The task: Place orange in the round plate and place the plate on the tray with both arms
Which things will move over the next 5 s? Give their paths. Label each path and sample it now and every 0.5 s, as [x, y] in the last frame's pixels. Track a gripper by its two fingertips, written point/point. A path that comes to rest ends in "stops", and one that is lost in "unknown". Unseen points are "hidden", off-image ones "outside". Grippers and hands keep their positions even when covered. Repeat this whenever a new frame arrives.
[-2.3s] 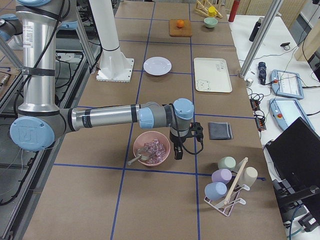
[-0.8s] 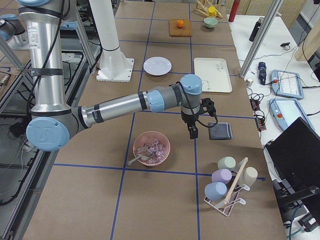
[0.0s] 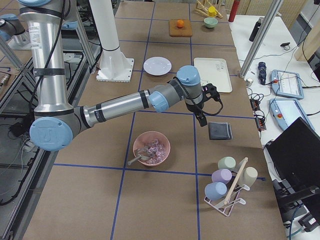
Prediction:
orange: [180, 23] [180, 23] [180, 23] [180, 23] [180, 23] [180, 23] [181, 23] [180, 27] [172, 40] hidden hidden
robot's left gripper: outside [186, 0]/[184, 5] [185, 12]/[183, 15] [185, 18]/[183, 22] [183, 21]/[181, 25] [182, 23]/[180, 27] [182, 24]/[181, 27] [182, 26]/[182, 29] [173, 42]/[174, 46] [162, 58]/[163, 63] [159, 64]/[161, 70]
robot's right gripper: [195, 112]/[203, 125] [190, 94]/[193, 108] [183, 86]/[184, 98] [182, 85]/[183, 98] [182, 86]/[183, 98] [182, 86]/[183, 98] [182, 86]/[183, 98] [181, 79]/[181, 92] [180, 72]/[178, 85] [179, 71]/[176, 83] [178, 70]/[176, 83]

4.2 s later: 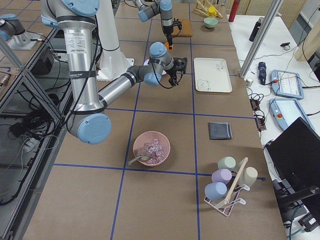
orange: [169, 46] hidden hidden hidden hidden hidden hidden [158, 67] [158, 67] [159, 66] [161, 66]
robot's left gripper: [166, 49]/[167, 54] [160, 62]/[161, 67] [159, 64]/[161, 70] [162, 57]/[163, 63] [175, 38]/[175, 44] [184, 22]/[184, 28] [186, 1]/[184, 7] outside outside stops
robot's right gripper: [179, 71]/[177, 84] [178, 70]/[176, 83] [178, 70]/[176, 83] [177, 68]/[174, 81] [171, 65]/[166, 77] [158, 64]/[153, 75] [150, 64]/[144, 74] [149, 62]/[143, 71] [153, 67]/[148, 75] [156, 69]/[152, 76] [155, 72]/[154, 74]

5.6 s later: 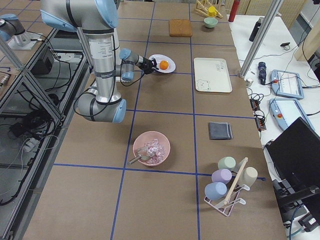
orange: [163, 65] [175, 60] [187, 56] [204, 57] [220, 64] [220, 66] [219, 69] stops
round white plate: [162, 64] [173, 59] [184, 54] [201, 56] [216, 62] [216, 65] [216, 68] stops
robot's right gripper: [159, 69]/[159, 70] [164, 63]/[164, 64] [175, 57]/[174, 57] [196, 59]/[195, 60] [213, 67]/[212, 67] [211, 70]/[210, 71] [206, 65]/[201, 71] [207, 66]/[202, 76] [209, 76]/[208, 86] [211, 98]/[214, 110] [201, 129]/[206, 144]

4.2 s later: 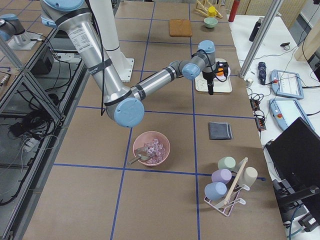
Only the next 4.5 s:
robot's right gripper: [211, 84]/[211, 94] [209, 112]/[213, 125] [191, 144]/[195, 160] [182, 149]/[185, 166] [178, 149]/[182, 166] stops

